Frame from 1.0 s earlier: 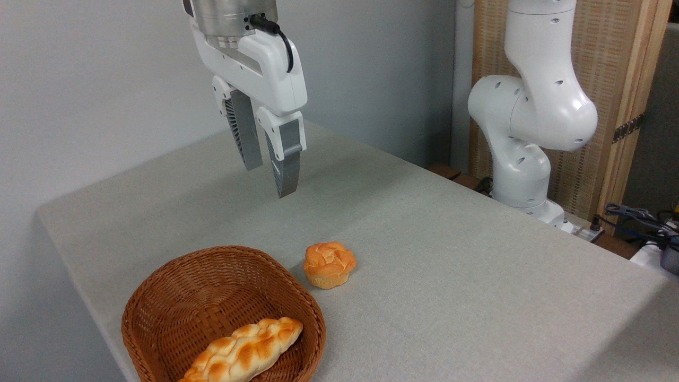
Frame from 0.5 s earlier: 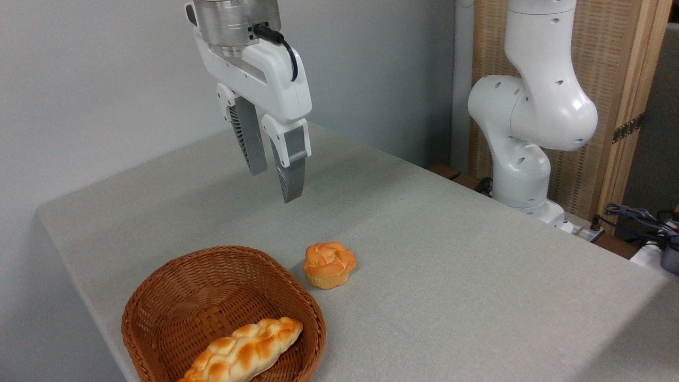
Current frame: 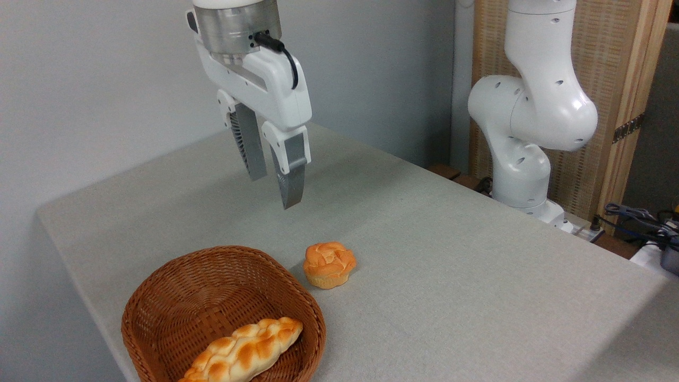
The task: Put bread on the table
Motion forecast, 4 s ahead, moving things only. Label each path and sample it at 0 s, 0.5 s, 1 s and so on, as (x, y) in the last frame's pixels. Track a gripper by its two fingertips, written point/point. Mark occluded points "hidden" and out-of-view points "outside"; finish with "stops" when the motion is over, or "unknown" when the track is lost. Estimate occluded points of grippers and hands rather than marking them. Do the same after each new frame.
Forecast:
long braided bread loaf: (241, 353) (241, 353) (241, 354) (234, 347) (232, 344) (253, 297) (330, 258) (372, 269) (385, 294)
robot gripper: (258, 178)/(292, 207) (230, 257)/(264, 291) (236, 308)/(268, 342) (241, 330)/(271, 365) (244, 332)/(268, 360) (262, 281)/(281, 300) (338, 238)/(357, 254) (381, 251)/(398, 266) (387, 263)/(418, 292)

